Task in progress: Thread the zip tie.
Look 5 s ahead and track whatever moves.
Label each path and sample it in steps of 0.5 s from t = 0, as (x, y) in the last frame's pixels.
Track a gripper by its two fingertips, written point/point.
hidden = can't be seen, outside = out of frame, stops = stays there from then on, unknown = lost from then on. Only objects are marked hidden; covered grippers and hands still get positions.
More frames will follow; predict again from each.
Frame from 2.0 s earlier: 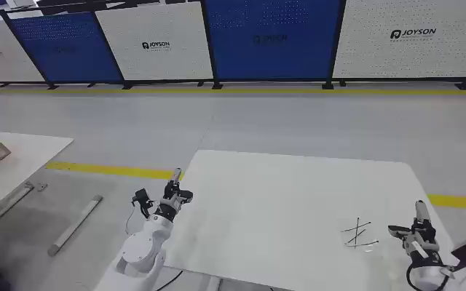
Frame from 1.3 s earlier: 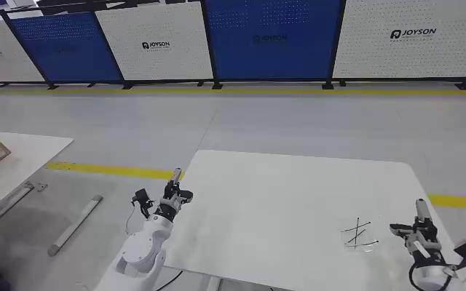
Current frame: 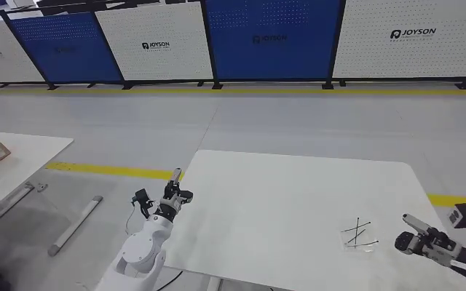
robot's right gripper: (406, 216)/(396, 240) (401, 222)/(396, 246) (394, 220)/(404, 248) (386, 217)/(402, 246) (384, 222)/(408, 243) (379, 229)/(410, 244) (368, 227)/(399, 235) (361, 229)/(394, 237) (363, 233)/(393, 239) (369, 238)/(379, 240) (372, 240)/(378, 242)

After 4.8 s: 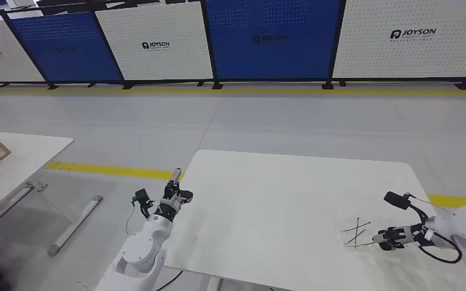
black zip tie: (363, 244) (363, 244) (365, 242) (366, 240) (363, 241) (360, 242) (355, 240) (349, 237) (344, 233) (331, 232) (315, 231)
robot's left gripper: (187, 191)/(179, 166) (187, 191)/(179, 166) (187, 191)/(179, 166) (187, 191)/(179, 166) (187, 191)/(179, 166) (187, 191)/(179, 166) (187, 191)/(179, 166) (187, 191)/(179, 166) (229, 214)/(229, 190) (237, 219)/(231, 194) (250, 228)/(249, 204)
robot's right gripper: (371, 240)/(378, 242) (374, 241)/(378, 243) (377, 240)/(377, 241) (381, 239)/(381, 239) (378, 233)/(378, 233) (374, 242)/(374, 242) (358, 239)/(358, 239) (355, 235)/(356, 235) (355, 235)/(356, 235) (343, 233)/(343, 233) (328, 235)/(328, 235)

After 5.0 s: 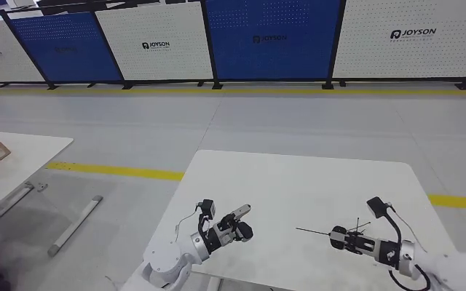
black zip tie: (315, 231) (298, 216) (292, 210) (287, 218) (285, 222) (285, 222) (285, 222) (285, 222) (285, 223) (279, 223) (278, 225)
robot's left gripper: (250, 228)/(249, 204) (250, 228)/(249, 204) (251, 228)/(250, 205) (275, 232)/(283, 213) (275, 232)/(283, 213) (278, 227)/(286, 211) (279, 223)/(286, 209) (288, 221)/(289, 221) (290, 222)/(290, 222) (286, 221)/(286, 221) (282, 226)/(282, 226)
robot's right gripper: (328, 235)/(328, 235) (316, 214)/(316, 214) (305, 213)/(306, 214) (305, 214)/(305, 214) (298, 224)/(298, 224) (298, 224)/(298, 224) (298, 224)/(298, 224) (298, 224)/(298, 224) (298, 224)/(298, 224) (301, 218)/(311, 226) (313, 224)/(324, 237)

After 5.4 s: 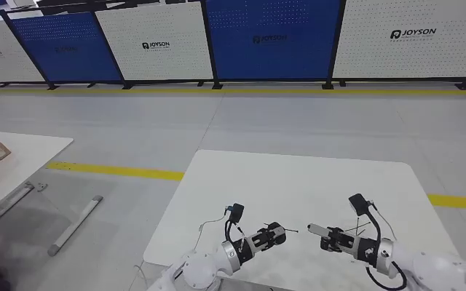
black zip tie: (281, 228) (285, 231) (285, 232) (287, 232) (289, 231) (295, 224) (295, 220) (295, 219) (298, 217) (300, 213) (296, 214)
robot's left gripper: (286, 228)/(286, 228) (291, 232)/(291, 232) (291, 232)/(291, 232) (292, 232)/(292, 231) (291, 233)/(295, 230) (277, 235)/(293, 222) (280, 240)/(290, 216) (285, 244)/(291, 209) (286, 239)/(287, 201) (286, 233)/(286, 194) (283, 230)/(284, 192)
robot's right gripper: (309, 226)/(321, 238) (298, 226)/(307, 234) (299, 231)/(300, 231) (298, 232)/(300, 233) (303, 229)/(303, 229) (306, 226)/(307, 226) (307, 222)/(307, 221) (307, 221)/(308, 221) (311, 213)/(312, 213) (310, 215)/(310, 214) (306, 215)/(307, 215)

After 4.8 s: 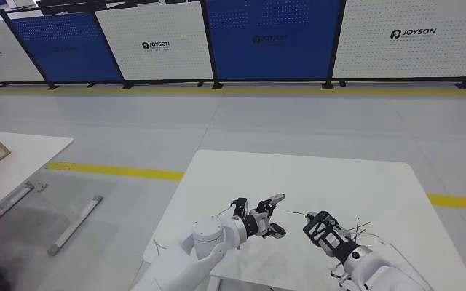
black zip tie: (297, 213) (293, 215) (292, 216) (292, 215) (290, 212) (288, 208) (285, 204) (282, 202) (275, 204) (277, 207) (279, 210)
robot's left gripper: (283, 230)/(284, 192) (285, 232)/(286, 193) (288, 232)/(288, 194) (294, 214)/(294, 209) (295, 213)/(295, 213) (294, 213)/(294, 212) (282, 199)/(282, 198) (279, 197)/(279, 197) (272, 199)/(272, 199) (275, 201)/(275, 200) (276, 205)/(276, 205)
robot's right gripper: (306, 215)/(307, 215) (303, 217)/(303, 217) (302, 219)/(302, 218) (302, 219)/(302, 218) (302, 219)/(302, 218) (295, 229)/(313, 209) (301, 236)/(338, 206) (303, 239)/(339, 211) (305, 240)/(316, 226) (304, 235)/(313, 227) (300, 229)/(307, 227)

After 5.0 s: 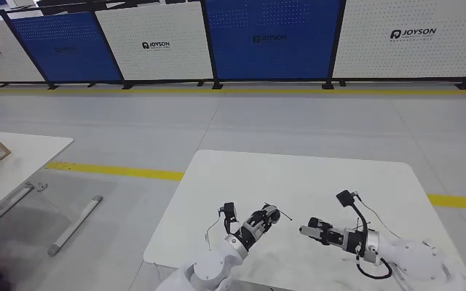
black zip tie: (279, 210) (280, 212) (282, 213) (283, 216) (285, 221) stops
robot's left gripper: (276, 205)/(276, 205) (280, 208)/(280, 208) (282, 210)/(282, 210) (282, 209)/(282, 208) (284, 228)/(283, 203) (286, 228)/(279, 200) (286, 227)/(283, 207) (287, 226)/(283, 207) (291, 221)/(290, 218) (292, 224)/(291, 216) (292, 217)/(292, 217)
robot's right gripper: (300, 229)/(307, 227) (302, 219)/(298, 225) (291, 219)/(290, 223) (292, 223)/(292, 223) (299, 226)/(299, 226) stops

